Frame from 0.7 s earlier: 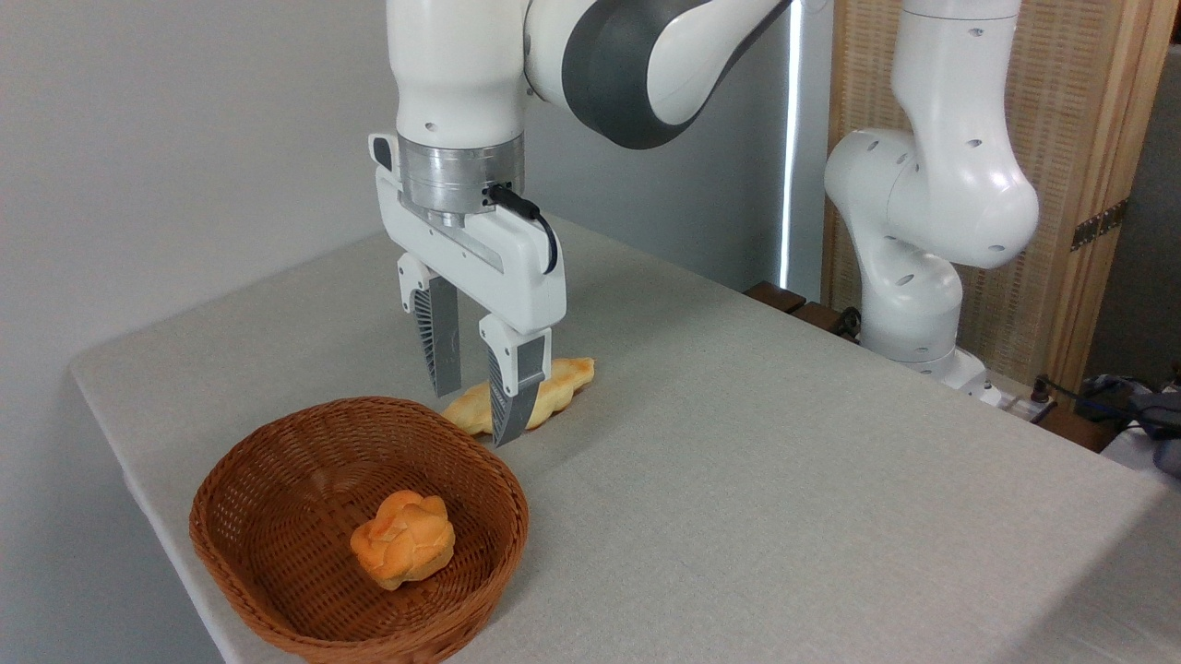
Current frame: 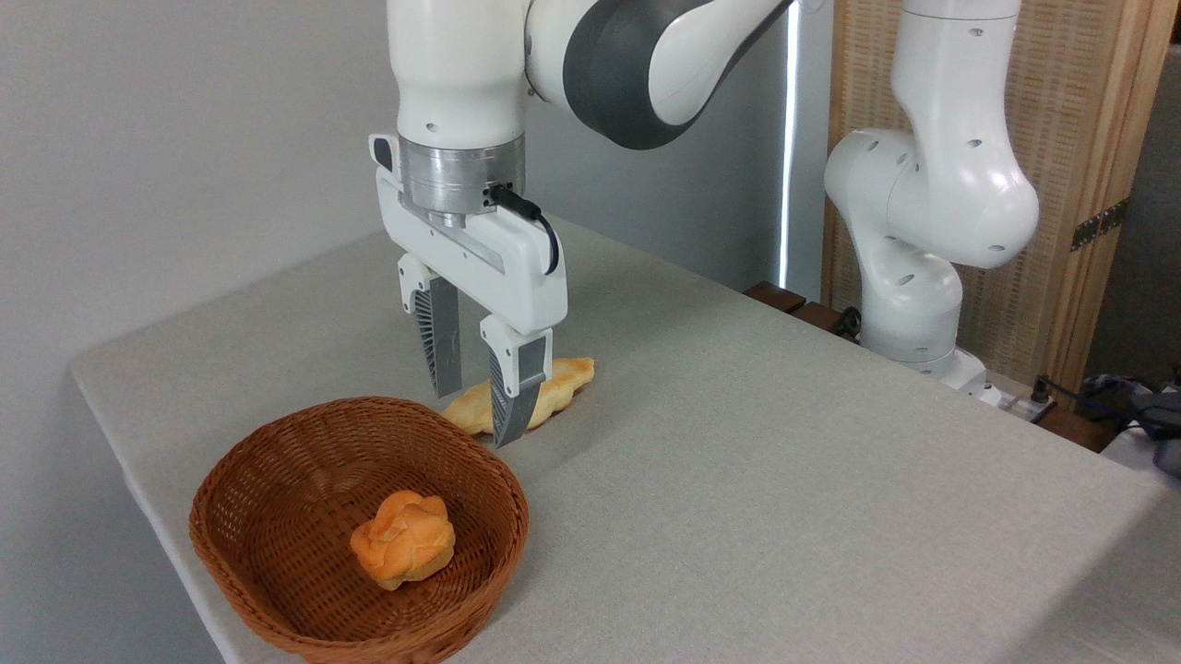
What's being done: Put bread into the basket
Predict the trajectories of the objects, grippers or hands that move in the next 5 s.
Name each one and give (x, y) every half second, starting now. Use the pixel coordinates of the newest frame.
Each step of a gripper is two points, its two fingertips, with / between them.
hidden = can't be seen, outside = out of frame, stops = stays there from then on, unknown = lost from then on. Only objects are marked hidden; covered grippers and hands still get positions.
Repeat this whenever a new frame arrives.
long pale braided bread: (520, 397) (520, 397) (520, 397) (520, 397) (520, 397) (520, 397) (520, 397) (519, 395) (513, 391) (480, 354) (406, 372)
robot gripper: (447, 393)/(502, 444) (448, 394)/(503, 446) (456, 396)/(511, 445) (465, 387)/(516, 436) (479, 379)/(521, 425) (499, 378)/(533, 418) (507, 385)/(536, 424) (511, 394)/(533, 428) (507, 385)/(525, 414) (479, 348)/(493, 374) (404, 363)/(423, 395)

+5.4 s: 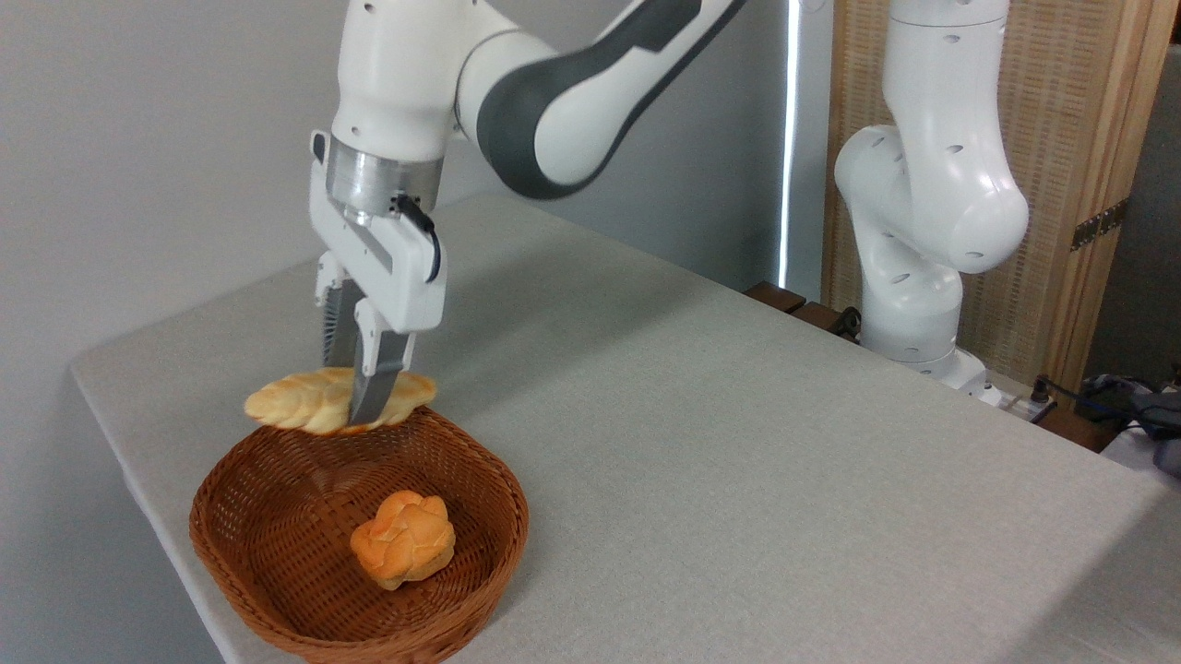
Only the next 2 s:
long pale braided bread: (340, 398) (314, 422) (330, 504) stops
robot gripper: (336, 387)/(360, 424) (308, 411)/(338, 450) (295, 400)/(340, 457) (288, 400)/(335, 459) (358, 385)/(408, 439)

